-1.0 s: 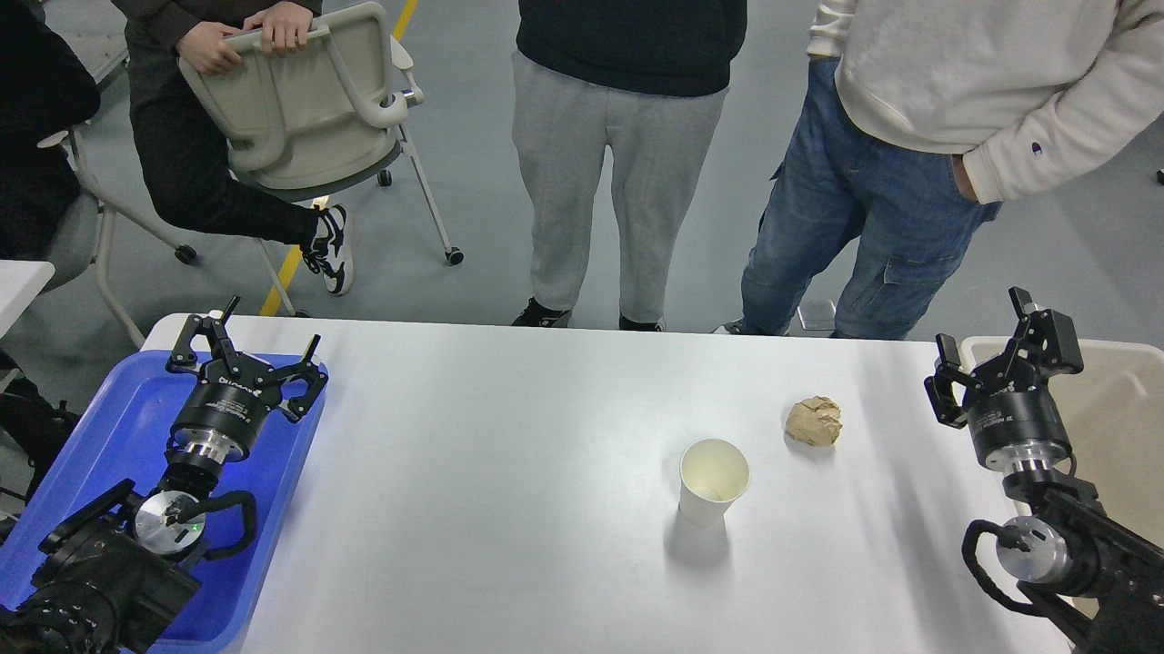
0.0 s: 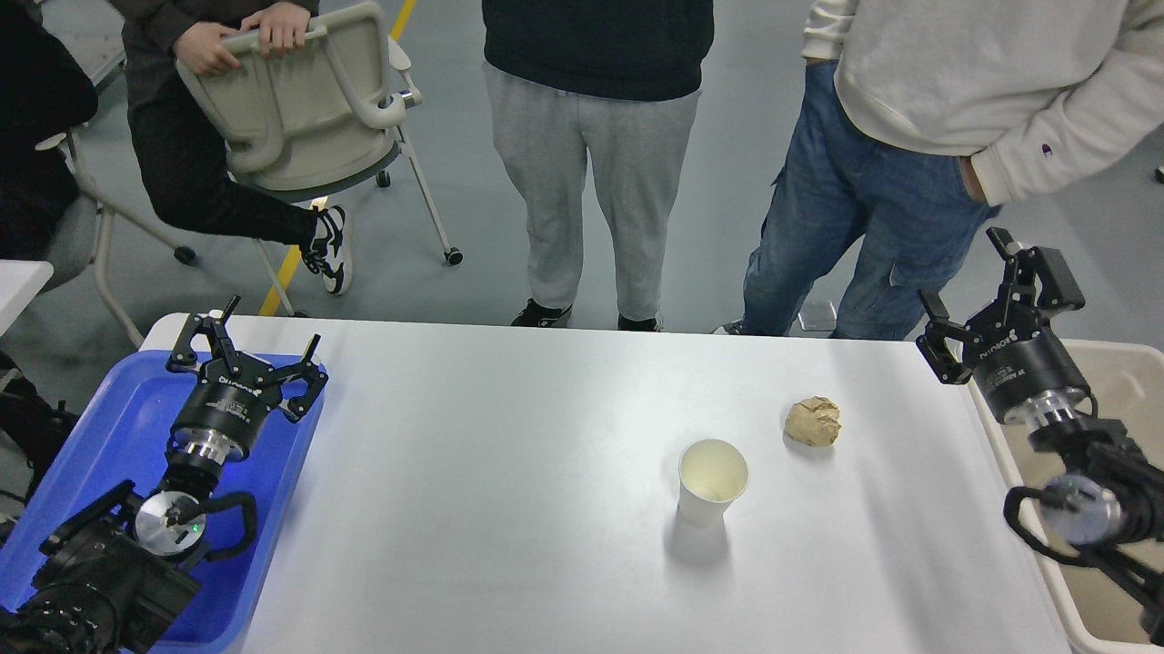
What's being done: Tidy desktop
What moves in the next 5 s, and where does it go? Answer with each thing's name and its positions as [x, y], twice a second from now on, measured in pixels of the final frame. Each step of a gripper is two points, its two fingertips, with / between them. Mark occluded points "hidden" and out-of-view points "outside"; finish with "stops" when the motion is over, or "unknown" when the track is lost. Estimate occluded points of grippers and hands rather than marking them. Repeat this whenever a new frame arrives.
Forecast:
white paper cup: [711, 481] [711, 481] [711, 481] [711, 481] [711, 481] [715, 480] [722, 409] [725, 324] [826, 269] [1082, 311] [1151, 395]
robot's right gripper: [985, 215]/[924, 271] [795, 245]/[802, 302] [735, 376]/[782, 361] [702, 446]/[746, 408] [716, 455]/[716, 455] [715, 454]/[715, 454] [722, 395]/[722, 395] [726, 282]/[726, 282] [825, 240]/[825, 240] [1113, 298]/[1113, 298] outside

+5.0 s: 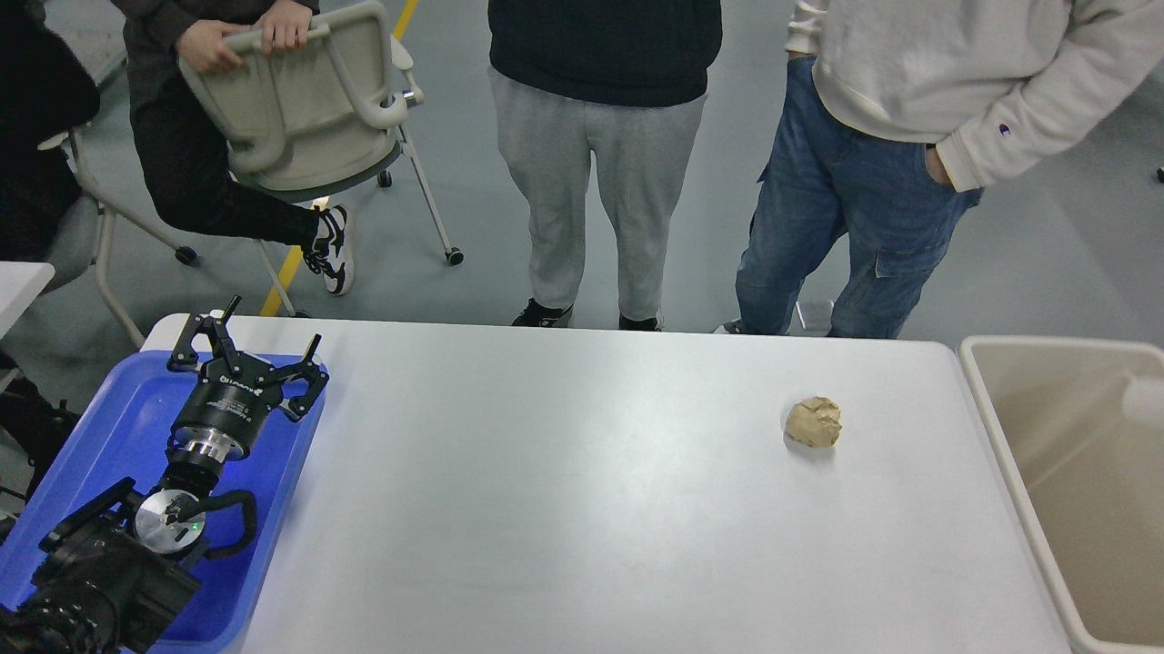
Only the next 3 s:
white paper cup: [1155, 401] [1154, 481] [1113, 521] hidden hidden hidden hidden
robot's right gripper: outside outside outside outside outside outside/[1092, 373] unknown

